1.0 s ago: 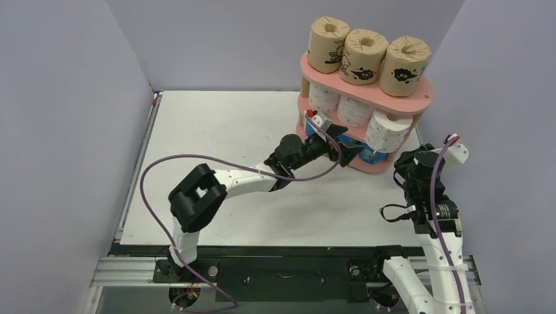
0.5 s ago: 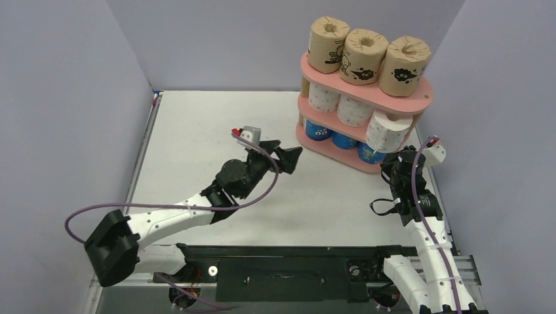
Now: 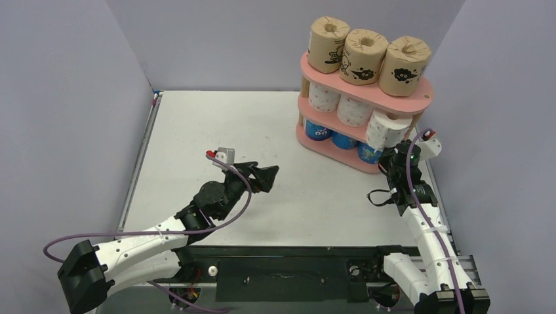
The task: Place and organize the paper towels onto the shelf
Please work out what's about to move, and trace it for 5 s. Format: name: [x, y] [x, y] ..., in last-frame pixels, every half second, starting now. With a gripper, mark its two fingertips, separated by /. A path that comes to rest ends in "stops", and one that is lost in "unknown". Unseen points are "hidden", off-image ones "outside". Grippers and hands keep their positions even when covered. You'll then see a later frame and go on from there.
robot's left gripper: [257, 162]/[277, 165] [253, 169]/[272, 172] [252, 172]/[271, 175] [252, 174]/[271, 176] [252, 175]/[271, 178] [251, 176]/[272, 179] [238, 181]/[260, 178] [212, 178]/[238, 170] [172, 168]/[197, 157] stops
robot's right gripper: [386, 149]/[387, 151] [386, 144]/[388, 146] [388, 140]/[389, 141] [389, 137]/[390, 139] [393, 135]/[394, 136] [394, 133]/[395, 135] [375, 149]/[389, 162] [363, 157]/[381, 170] [367, 154]/[390, 166] [381, 160]/[405, 173] [385, 159]/[408, 173]

